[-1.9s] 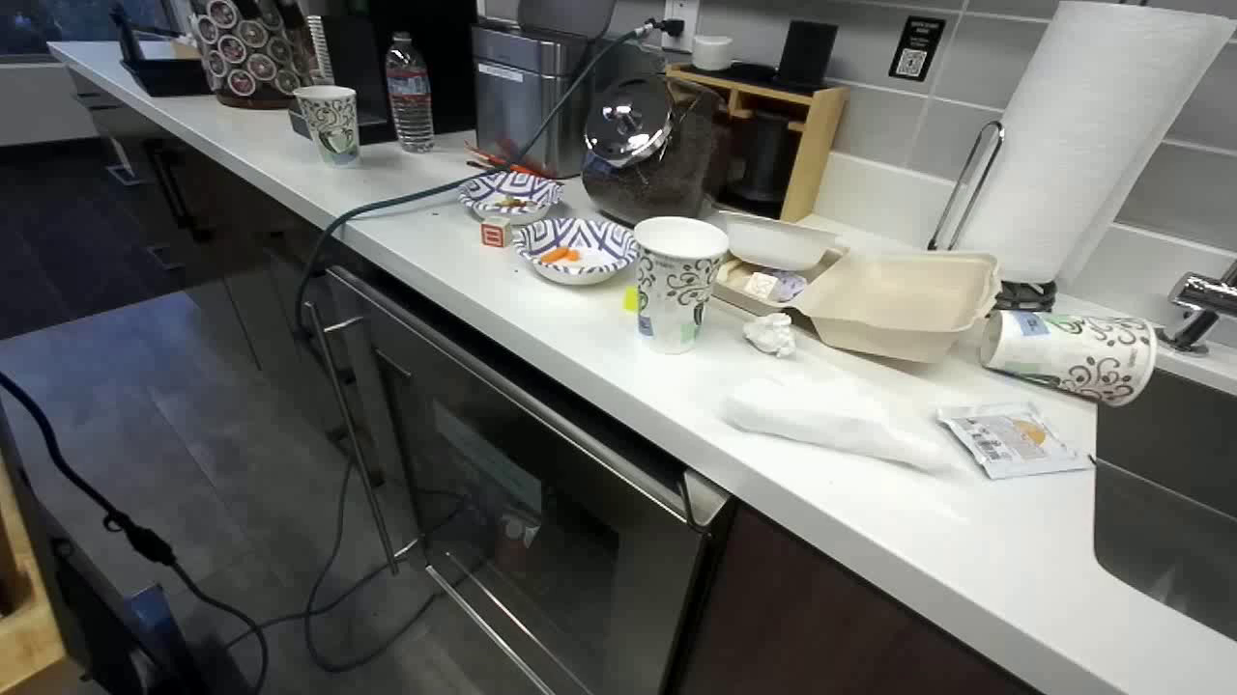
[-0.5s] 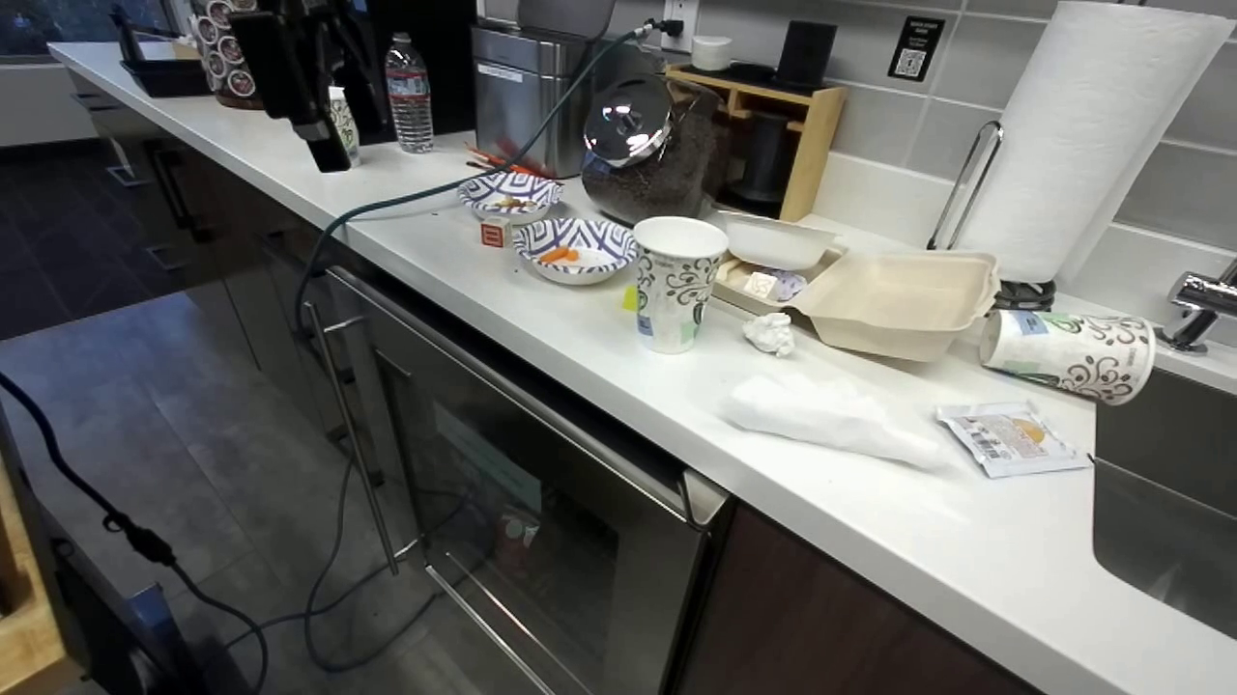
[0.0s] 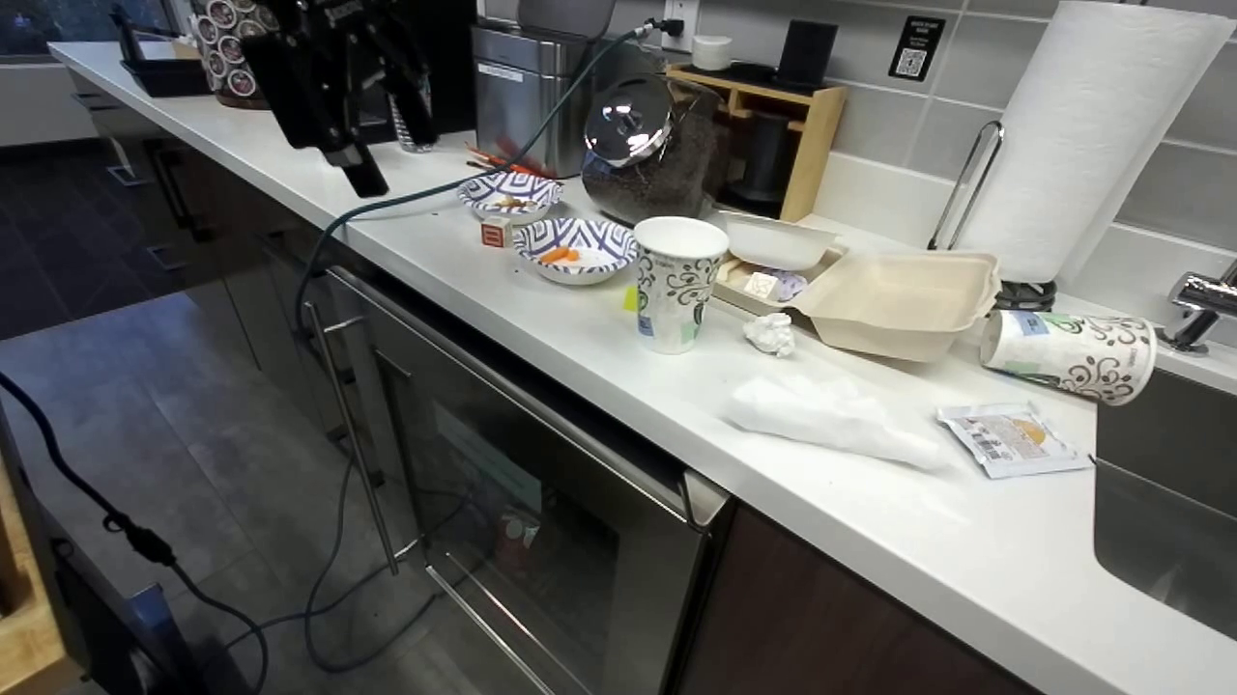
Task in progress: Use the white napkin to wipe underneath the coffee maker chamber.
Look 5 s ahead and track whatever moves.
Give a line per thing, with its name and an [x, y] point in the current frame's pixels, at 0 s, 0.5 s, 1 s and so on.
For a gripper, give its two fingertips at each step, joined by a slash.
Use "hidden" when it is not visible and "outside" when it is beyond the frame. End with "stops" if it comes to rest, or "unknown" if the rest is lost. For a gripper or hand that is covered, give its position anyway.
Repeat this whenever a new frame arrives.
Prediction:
white napkin: [835, 419] [835, 419] [835, 419] [835, 419] [835, 419] [835, 419] [841, 411] [884, 379] [918, 238] [734, 74] hidden
gripper: [379, 198]/[427, 150] [519, 281]/[551, 200] [629, 328]/[633, 249] [710, 347]/[698, 263] [793, 420]/[768, 326] [798, 445]/[791, 359] [805, 428]/[804, 393] [829, 402]/[829, 399] [894, 262]/[893, 260] [706, 23]/[704, 21] outside

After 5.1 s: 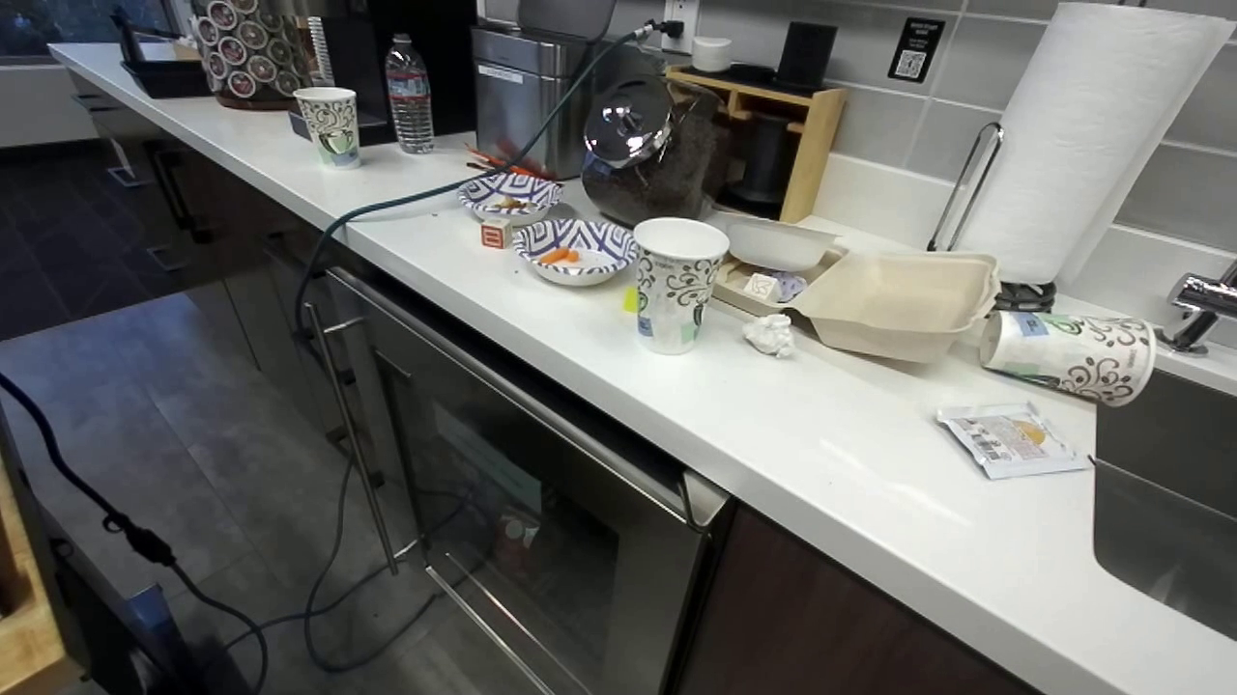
white napkin: hidden hidden hidden hidden hidden hidden [232, 31] [246, 49] [268, 69] [290, 80] [311, 90]
gripper: outside outside outside outside outside outside outside [232, 33]/[230, 33] [256, 64]/[255, 64] [264, 66]/[263, 66] [306, 83]/[305, 83]

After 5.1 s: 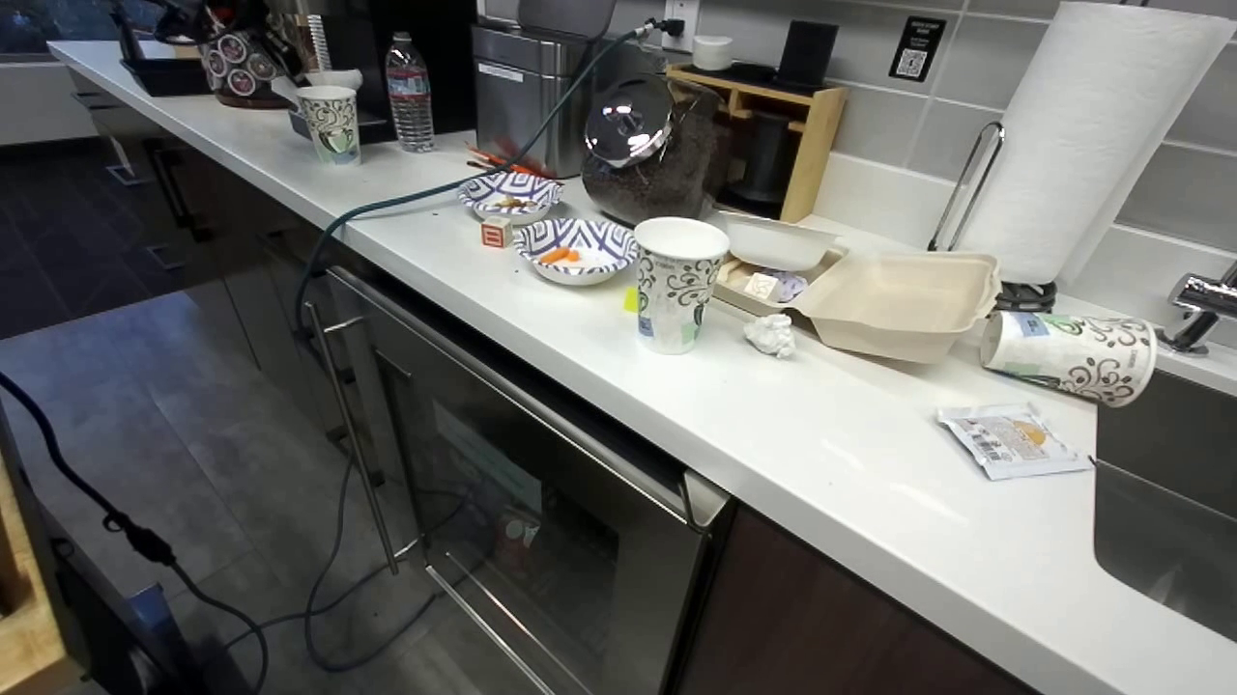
gripper: [309, 91]/[308, 91] [309, 112]/[309, 111] [305, 94]/[304, 94] [297, 102]/[297, 101] [300, 103]/[300, 103] [318, 108]/[318, 108] [333, 115]/[333, 115] [333, 111]/[333, 111] [316, 103]/[316, 102] [314, 102]/[313, 102] [327, 106]/[327, 106]

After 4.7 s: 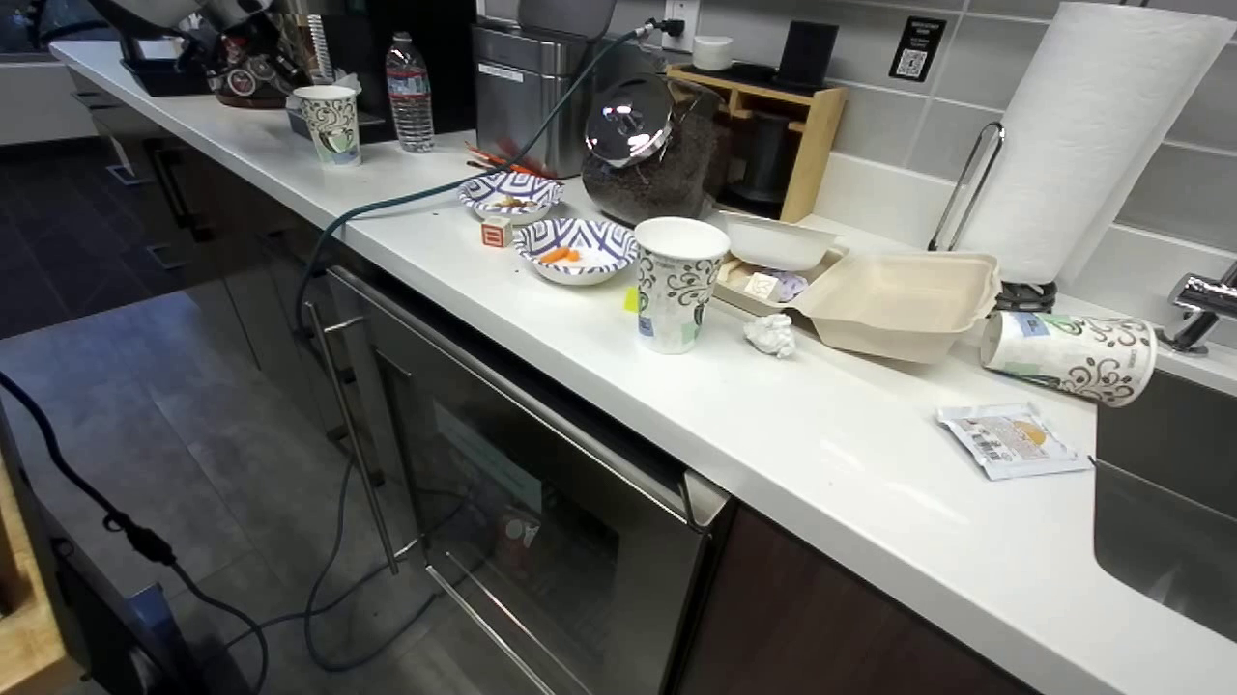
white napkin: [325, 102] [336, 104] [328, 103] [318, 101] [304, 100] [288, 101] [294, 108] [309, 113] [312, 67] [303, 44] [295, 44]
gripper: [320, 104]/[320, 104] [333, 110]/[333, 110] [340, 117]/[340, 117] [316, 106]/[316, 106] [291, 100]/[290, 100] [278, 112]/[277, 112] [286, 120]/[285, 120] [292, 106]/[292, 105] [283, 33]/[283, 32] [265, 52]/[265, 51] [244, 35]/[245, 34]

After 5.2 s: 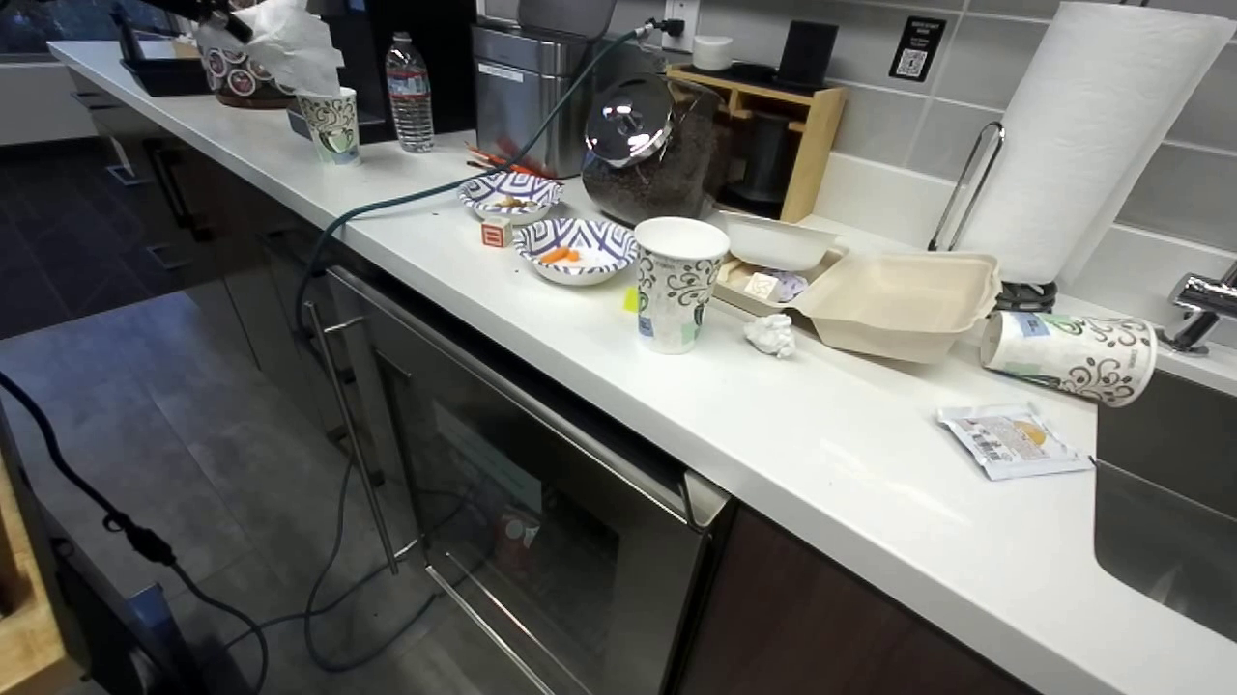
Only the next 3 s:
white napkin: [294, 44] [338, 39] [365, 98] [387, 98] [400, 135] [415, 153] [408, 162]
gripper: [250, 34]/[250, 34] [301, 25]/[302, 24] [328, 78]/[329, 77] [350, 81]/[351, 80] [368, 123]/[369, 122] [396, 141]/[398, 134] [387, 135]/[389, 117]

